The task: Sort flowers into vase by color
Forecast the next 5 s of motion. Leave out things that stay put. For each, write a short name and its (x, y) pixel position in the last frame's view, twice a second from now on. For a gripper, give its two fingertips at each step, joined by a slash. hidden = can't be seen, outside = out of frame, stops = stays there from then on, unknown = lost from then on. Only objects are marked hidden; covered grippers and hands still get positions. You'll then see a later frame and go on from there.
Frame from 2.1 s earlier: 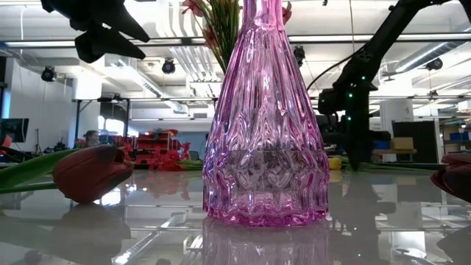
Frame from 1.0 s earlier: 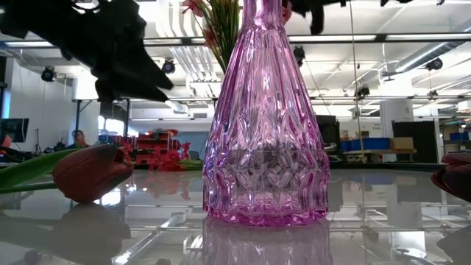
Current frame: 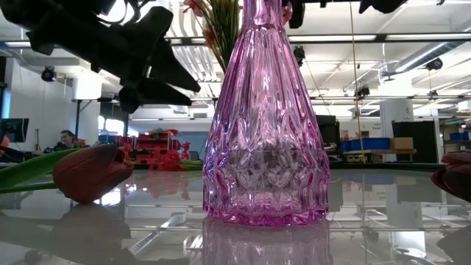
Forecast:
red tulip: (453, 177) (453, 177) (453, 177) (453, 177) (453, 177) (453, 177) (453, 177) (453, 177) (440, 149) (419, 101) (401, 63)
robot's left gripper: (191, 101)/(198, 90) (149, 108)/(155, 96) (131, 95)/(135, 83) (126, 81)/(130, 72) (127, 87)/(130, 78) (129, 65)/(127, 48) (107, 73)/(95, 50) (84, 72)/(72, 37) (89, 39)/outside (92, 57)/(79, 21) (91, 52)/(76, 15)
robot's right gripper: outside (239, 2)/(239, 2) (223, 46)/(223, 46) (225, 33)/(230, 40) (251, 15)/(255, 27) (293, 30)/(295, 45) (395, 73)/(385, 94) outside outside outside (409, 32)/(409, 32)

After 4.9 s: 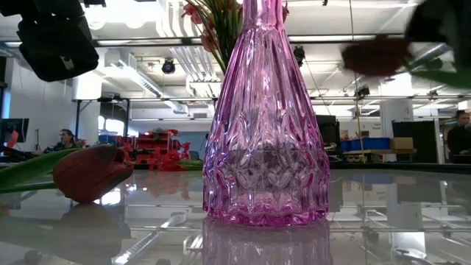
red tulip: (401, 63) hidden hidden hidden (266, 9) (264, 57) (272, 121) stops
red tulip: (72, 174) (72, 174) (72, 174) (72, 174) (72, 174) (72, 174) (74, 175) (85, 133) (97, 68) hidden hidden
robot's left gripper: (91, 54)/(76, 18) (63, 34)/outside outside outside outside outside outside outside outside outside outside
robot's right gripper: (470, 87)/(470, 88) outside outside outside outside outside outside outside outside outside outside

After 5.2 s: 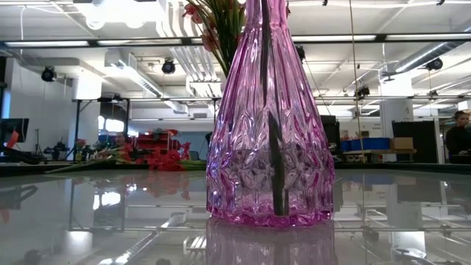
red tulip: hidden (255, 7) (255, 28) (264, 77) (269, 107) stops
robot's left gripper: outside outside outside outside (113, 46)/(114, 37) (75, 129)/(87, 130) (87, 140)/(98, 143) (100, 148)/(108, 153) (113, 149)/(121, 155) (95, 151)/(106, 161) (94, 158)/(98, 162)
robot's right gripper: outside outside outside outside outside outside outside outside/(321, 5) (336, 3)/(339, 6) (328, 27)/(329, 29) (327, 27)/(327, 28)

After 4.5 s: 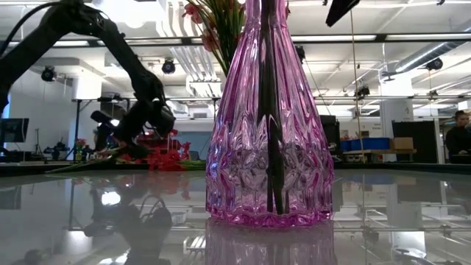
pink flower sprig with pale green stem: (102, 158) (105, 159) (120, 135) (139, 72) (138, 35) hidden hidden hidden hidden (259, 18) (257, 54)
robot's left gripper: (95, 151)/(106, 161) (94, 158)/(98, 162) (113, 140)/(113, 140) (141, 67)/(141, 67) outside outside outside outside outside outside outside
robot's right gripper: (328, 27)/(329, 29) (327, 27)/(327, 28) (335, 16)/(337, 18) (325, 13)/(327, 17) outside outside outside outside outside stops

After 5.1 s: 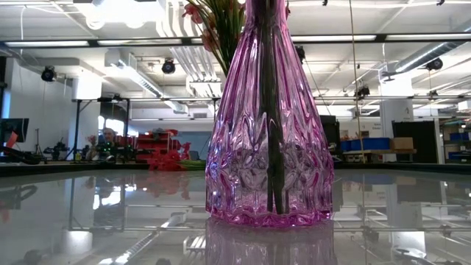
pink flower sprig with pale green stem: (256, 63) (252, 81) stops
red gladiolus stem: (184, 161) (184, 161) (184, 161) (184, 161) (184, 161) (184, 161) (184, 161) (186, 161) (209, 161) (288, 161) (329, 163)
robot's left gripper: outside outside (116, 49)/(109, 34) (100, 66)/(95, 55) (95, 40)/(90, 23) (88, 31)/(85, 10) (103, 38)/(106, 20) (103, 39)/(107, 21) (99, 52)/(104, 37) (106, 42)/(112, 33) (107, 41)/(112, 32)
robot's right gripper: outside outside outside (306, 16)/(309, 26) (304, 87)/(302, 89) (287, 153)/(285, 153) (267, 169)/(267, 168) (266, 176)/(266, 176) (288, 165)/(288, 165) (357, 148)/(357, 148) (386, 146)/(385, 148)

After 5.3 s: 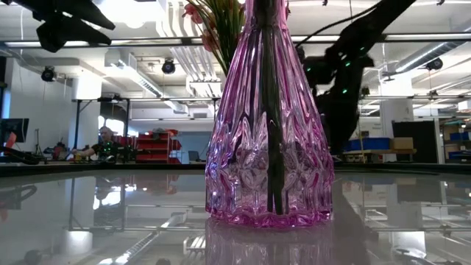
red tulip: (274, 121) (274, 121) (274, 121) (274, 121) (274, 121) (274, 121) (274, 121) (274, 121) (280, 121) (285, 120) (285, 120)
red tulip: (269, 107) (269, 107) (269, 107) (269, 107) (269, 107) (269, 107) (269, 107) (270, 107) (276, 107) (280, 107) (280, 107)
pink flower sprig with pale green stem: (252, 81) (252, 81) (252, 81) (252, 81) (252, 81) (252, 81) (252, 81) (252, 81) (256, 85) (259, 88) (259, 88)
red gladiolus stem: (335, 165) (329, 164) (325, 112) (324, 79) hidden hidden hidden (261, 37) (260, 82) (258, 101) (258, 103)
robot's left gripper: (110, 40)/(113, 28) (109, 38)/(109, 20) outside outside outside outside (131, 5)/outside (145, 0)/outside outside outside (165, 1)/outside
robot's right gripper: (335, 157)/(337, 158) (312, 178)/(315, 176) (299, 128)/(300, 128) (309, 10)/(309, 10) outside outside outside outside outside outside outside

